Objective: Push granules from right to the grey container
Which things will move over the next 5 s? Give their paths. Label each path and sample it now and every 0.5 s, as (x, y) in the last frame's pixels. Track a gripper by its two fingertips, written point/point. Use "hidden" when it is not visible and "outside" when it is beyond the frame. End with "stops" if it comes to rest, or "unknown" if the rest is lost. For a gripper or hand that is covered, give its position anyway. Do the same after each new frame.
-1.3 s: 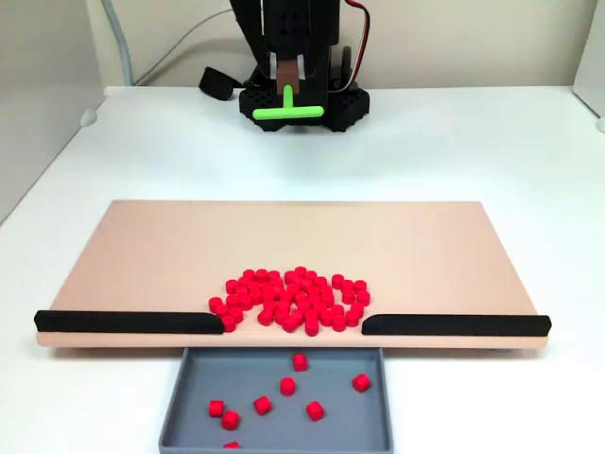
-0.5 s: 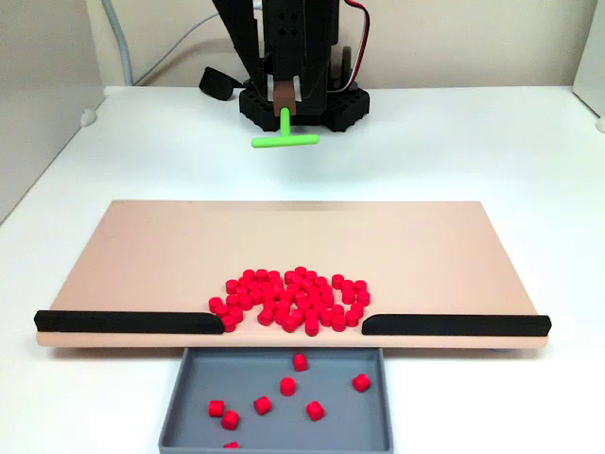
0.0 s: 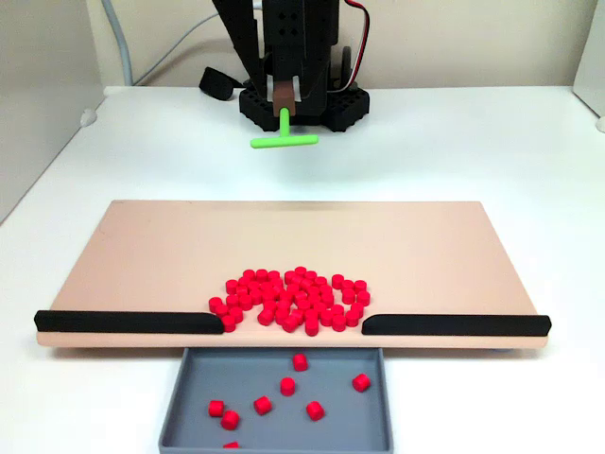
green T-shaped pusher with brown handle: (285, 116) (286, 117) (288, 118) (281, 123) (239, 145) (196, 168) (172, 193) (159, 220) (154, 243) (151, 261) (147, 270)
gripper: (270, 91)/(284, 91) (273, 93)/(287, 93) (273, 93)/(288, 94) (270, 93)/(285, 93) (247, 102)/(262, 101) (166, 148)/(181, 145) (127, 173)/(139, 166) (118, 211)/(128, 202) (97, 247)/(108, 237) (104, 258)/(114, 248) (101, 270)/(111, 260)

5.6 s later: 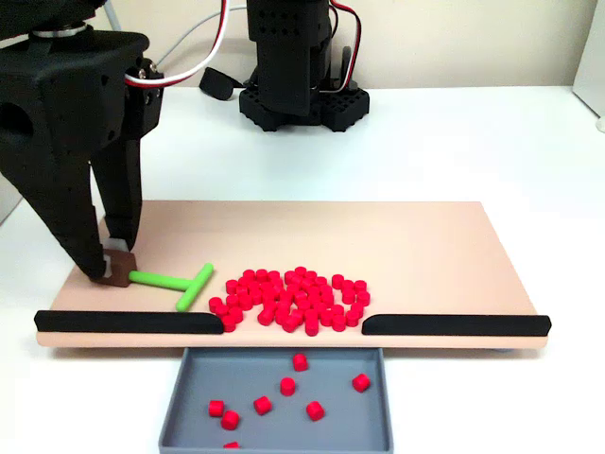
green T-shaped pusher with brown handle: (152, 279) (157, 281) (160, 286) (165, 288) (175, 288) (180, 289) (183, 289) (186, 289) (188, 288) (190, 289) (194, 291)
gripper: (104, 276)/(114, 267) (110, 278)/(120, 268) (109, 285)/(119, 274) (116, 286)/(126, 275) (124, 287)/(133, 277) (132, 289)/(141, 277) (136, 290)/(146, 278) (140, 289)/(149, 278) (140, 289)/(149, 277) (140, 289)/(149, 278) (144, 290)/(154, 278)

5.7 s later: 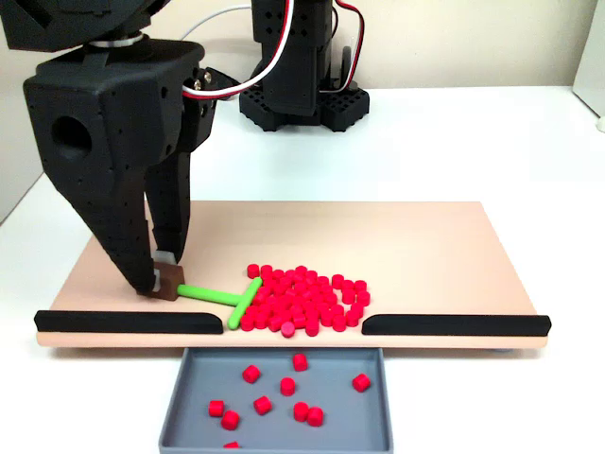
green T-shaped pusher with brown handle: (200, 293) (203, 294) (206, 295) (208, 296) (210, 296) (213, 297) (208, 291) (203, 234) (243, 153) (283, 120) (310, 119)
gripper: (151, 291)/(161, 280) (156, 291)/(165, 281) (156, 291)/(165, 281) (158, 292)/(168, 282) (162, 293)/(172, 282) (166, 293)/(177, 283) (167, 293)/(177, 283) (137, 242)/(151, 233) (229, 116)/(246, 115) (284, 95)/(299, 96) (301, 98)/(318, 99)

